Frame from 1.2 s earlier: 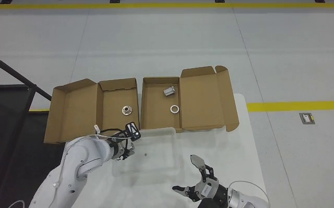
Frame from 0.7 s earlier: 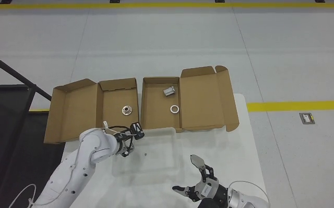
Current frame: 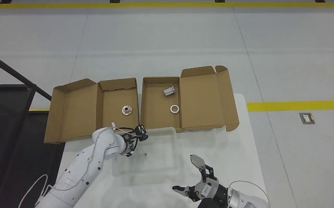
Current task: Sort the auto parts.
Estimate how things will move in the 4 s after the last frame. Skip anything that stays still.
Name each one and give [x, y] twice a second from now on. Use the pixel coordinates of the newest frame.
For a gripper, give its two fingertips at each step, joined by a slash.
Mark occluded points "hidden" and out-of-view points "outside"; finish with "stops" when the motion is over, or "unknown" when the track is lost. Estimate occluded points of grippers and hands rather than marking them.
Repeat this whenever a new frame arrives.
left gripper: [127, 145]/[130, 151] [127, 146]/[129, 151] [132, 144]/[134, 149] [124, 124]/[127, 130] [117, 111]/[120, 118] [118, 112]/[122, 118] [120, 113]/[123, 118] [118, 105]/[130, 121] [117, 112]/[128, 136]

